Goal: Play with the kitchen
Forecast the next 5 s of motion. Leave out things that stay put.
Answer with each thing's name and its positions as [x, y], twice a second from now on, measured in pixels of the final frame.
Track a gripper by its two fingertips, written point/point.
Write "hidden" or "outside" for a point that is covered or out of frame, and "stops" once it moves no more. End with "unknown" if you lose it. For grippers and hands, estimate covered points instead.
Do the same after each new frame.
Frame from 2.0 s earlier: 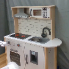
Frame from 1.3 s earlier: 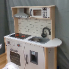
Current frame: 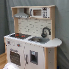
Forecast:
white robot gripper: outside [0, 46]/[1, 51] [0, 46]/[3, 51] [0, 46]/[3, 53] [1, 46]/[4, 54] [2, 47]/[4, 55] [4, 47]/[5, 55] [7, 46]/[8, 54] [11, 48]/[11, 55] [12, 48]/[13, 55] [14, 48]/[14, 54]

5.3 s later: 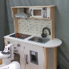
white toy oven door with window: [15, 59] [15, 59] [13, 60] [11, 61] [9, 61] [8, 61] [7, 61] stops
white robot gripper: [15, 48]/[15, 54] [15, 50]/[15, 53] [13, 51]/[13, 53] [10, 52]/[11, 53] [8, 52]/[8, 54] [6, 52]/[6, 54] [5, 52]/[5, 55] [4, 50]/[4, 56] [0, 48]/[1, 56] [0, 45]/[1, 53] [0, 42]/[1, 50]

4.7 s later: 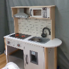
white robot gripper: [0, 44]/[1, 53] [0, 41]/[1, 49] outside outside outside outside [0, 31]/[1, 40] [2, 32]/[3, 40] [6, 35]/[6, 42] [10, 38]/[9, 44] [12, 41]/[11, 47]

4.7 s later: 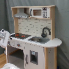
white robot gripper: [11, 39]/[10, 45] [13, 42]/[11, 49] [14, 45]/[12, 51] [14, 48]/[12, 54] [14, 51]/[12, 56] [14, 51]/[12, 56] [13, 51]/[12, 56] [13, 52]/[11, 57] [12, 52]/[11, 57] [11, 52]/[10, 58] [11, 52]/[10, 58]

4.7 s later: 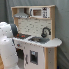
white toy oven door with window: hidden hidden hidden [6, 61] [5, 61] [4, 61] [3, 61] [3, 61] [3, 61] [3, 61] hidden
white robot gripper: [11, 52]/[10, 58] [11, 52]/[10, 58] [10, 53]/[9, 58] [9, 53]/[8, 59] [6, 53]/[6, 59] [5, 53]/[5, 59] [6, 53]/[5, 59] [6, 52]/[6, 59] [7, 51]/[6, 57] [8, 50]/[7, 55] [8, 48]/[6, 53]

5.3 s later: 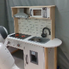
white robot gripper: [8, 47]/[6, 52] [7, 44]/[5, 49] [7, 42]/[5, 46] [5, 39]/[4, 43] [3, 37]/[3, 41] outside outside outside [0, 34]/[1, 35] [0, 34]/[3, 35] [1, 34]/[5, 36]

